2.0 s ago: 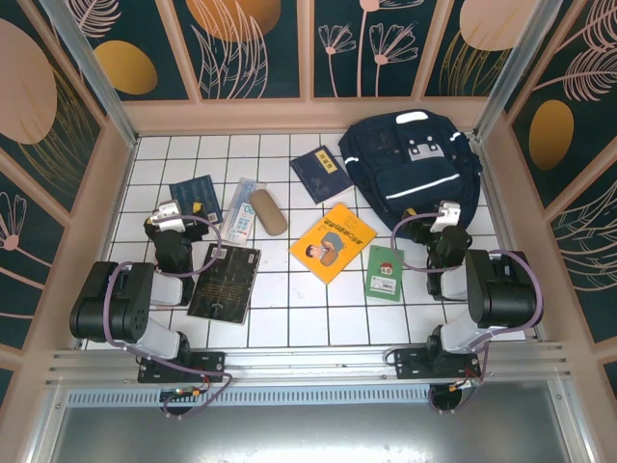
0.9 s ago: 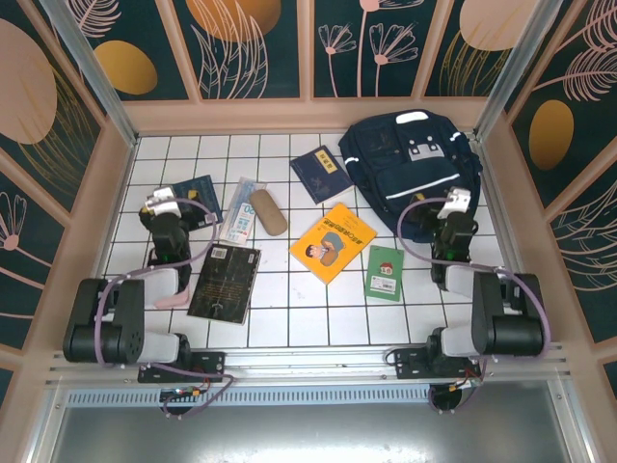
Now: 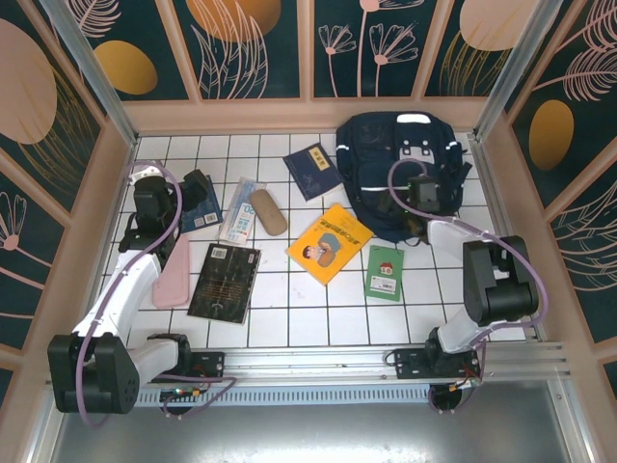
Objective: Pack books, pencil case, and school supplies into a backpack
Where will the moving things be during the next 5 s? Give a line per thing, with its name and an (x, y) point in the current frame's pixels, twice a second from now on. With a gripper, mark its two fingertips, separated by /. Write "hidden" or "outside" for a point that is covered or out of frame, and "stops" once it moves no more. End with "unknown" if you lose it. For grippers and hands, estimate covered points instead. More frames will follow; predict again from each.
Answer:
navy backpack: (400, 173) (369, 179) (369, 179) (369, 179) (370, 179) (365, 179) (354, 179) (354, 179) (354, 179) (353, 179) (353, 148)
orange illustrated book: (330, 243) (282, 258) stops
navy book with yellow label: (312, 172) (284, 157) (284, 157) (284, 157) (284, 157) (277, 151) (271, 148) stops
tan glasses case: (268, 212) (257, 214) stops
left gripper: (168, 184)/(199, 172) (200, 178)/(214, 179) (247, 186)/(255, 200) (315, 197)/(318, 209) (328, 202)/(330, 213) (305, 192)/(307, 198) (295, 174)/(296, 182) (297, 175)/(298, 190) (304, 184)/(304, 197) (304, 189)/(304, 194) (308, 108)/(309, 114)
right gripper: (380, 205)/(389, 194) (307, 206)/(311, 193) (361, 186)/(367, 170) (399, 193)/(405, 176) (406, 205)/(409, 198) (387, 212)/(389, 206) (363, 211)/(366, 203) (376, 201)/(384, 183) (398, 201)/(404, 186) (402, 196)/(404, 191) (416, 167)/(418, 161)

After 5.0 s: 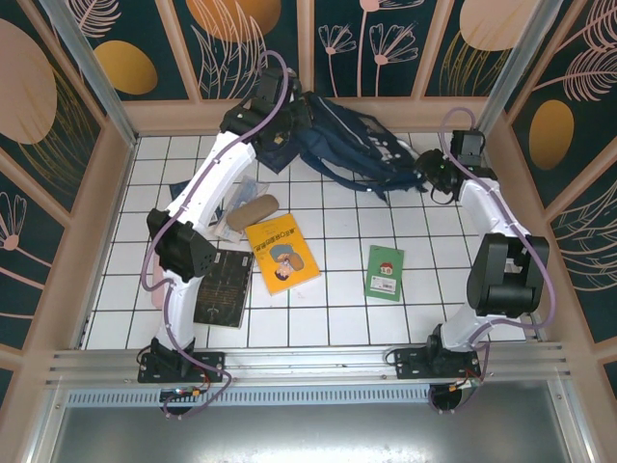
navy backpack: (353, 148) (349, 171) stops
left gripper: (308, 108)/(309, 114) (303, 148)/(304, 153) (299, 171)/(300, 176) (300, 171)/(301, 177) (298, 173)/(299, 179) (295, 175)/(296, 181) (298, 174)/(298, 186) (332, 202)/(329, 218) (369, 221)/(362, 242) (387, 219)/(379, 240) (393, 211)/(389, 225)
right gripper: (416, 167)/(418, 161) (400, 184)/(403, 178) (384, 201)/(393, 187) (387, 206)/(394, 195) (389, 206)/(394, 198) stops

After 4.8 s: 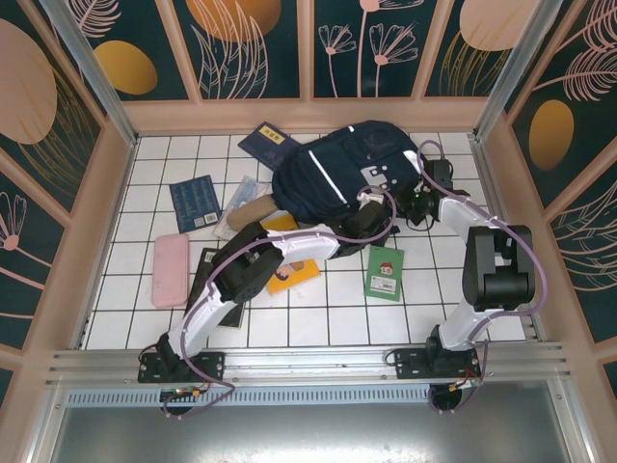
left gripper: (393, 213)/(388, 232) (393, 208)/(392, 214) (382, 210)/(381, 216) (355, 213)/(354, 221) (372, 210)/(366, 231) (369, 206)/(363, 228) (363, 203)/(358, 224) (357, 202)/(352, 224) (370, 205)/(365, 226) (370, 213)/(364, 237) (356, 216)/(350, 241)

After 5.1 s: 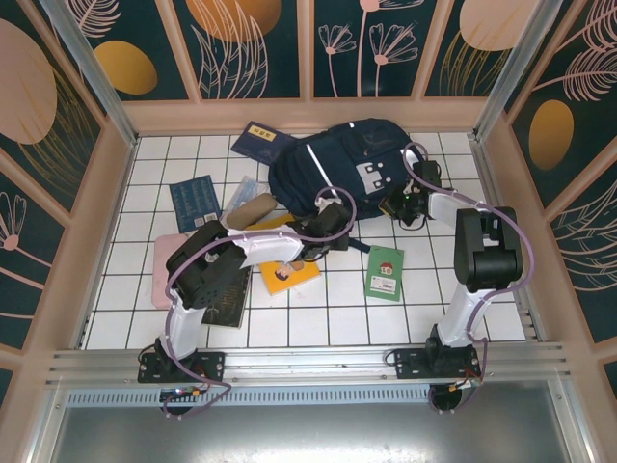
navy backpack: (342, 171) (342, 171) (342, 171) (342, 171) (344, 171) (353, 173) (362, 174) (379, 177) (381, 182) (380, 180) (382, 176)
left gripper: (353, 215)/(347, 241) (368, 205)/(360, 230) (376, 206)/(371, 221) (382, 206)/(380, 212) (366, 206)/(364, 212) (326, 205)/(325, 211) (317, 201)/(316, 207) (350, 216)/(350, 221) (352, 226)/(352, 231) (347, 228)/(347, 232) (324, 199)/(324, 204)
right gripper: (381, 206)/(384, 202) (381, 206)/(384, 202) (381, 206)/(384, 202) (381, 206)/(384, 202) (384, 206)/(387, 202) (394, 206)/(397, 201) (403, 199)/(406, 194) (389, 203)/(392, 198) (373, 218)/(376, 213) (377, 223)/(380, 218) (389, 213)/(392, 208)

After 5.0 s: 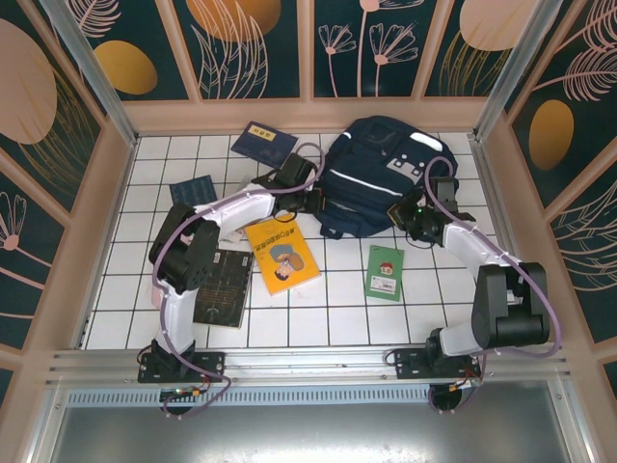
navy backpack: (383, 176) (379, 174) (373, 173) (370, 175) (370, 176) (377, 175) (386, 175) (388, 175) (382, 175) (379, 176) (373, 181)
left gripper: (324, 199)/(324, 204) (328, 202)/(328, 207) (360, 213)/(360, 217) (372, 224)/(372, 229) (372, 227)/(372, 231) (354, 212)/(354, 216) (333, 193)/(333, 198) (327, 188)/(327, 193) (323, 189)/(323, 194) (323, 182)/(323, 186) (320, 167)/(321, 172)
right gripper: (389, 213)/(391, 208) (397, 204)/(399, 200) (419, 182)/(422, 177) (395, 210)/(402, 199) (383, 226)/(387, 214) (393, 224)/(395, 215) (406, 219)/(409, 213) (413, 218)/(416, 213) (413, 217)/(416, 212) (399, 216)/(402, 211) (347, 224)/(349, 218)

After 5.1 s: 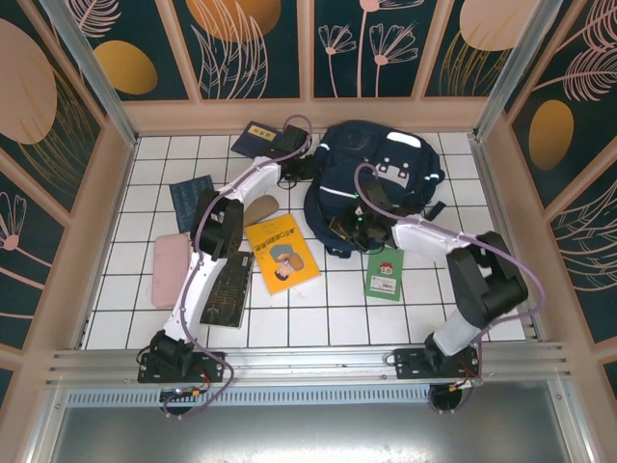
navy backpack: (370, 182) (369, 182) (370, 182) (378, 183) (388, 185) stops
orange illustrated book: (282, 254) (282, 254) (282, 254) (282, 254) (282, 254) (282, 254) (282, 254) (283, 254) (284, 251) (281, 244) (288, 239)
left gripper: (318, 164)/(319, 170) (316, 144)/(317, 160) (311, 170)/(315, 187) (320, 193)/(323, 207) (323, 182)/(324, 196) (312, 176)/(315, 195) (273, 232)/(277, 248) (264, 254)/(269, 269) (268, 256)/(272, 270) (270, 254)/(274, 269) (273, 248)/(277, 263)
right gripper: (330, 227)/(333, 221) (320, 210)/(323, 193) (338, 212)/(339, 192) (347, 218)/(347, 199) (344, 220)/(345, 201) (339, 211)/(342, 191) (306, 230)/(309, 211) (296, 251)/(298, 234) (296, 250)/(297, 236) (292, 245)/(293, 237) (303, 241)/(304, 234)

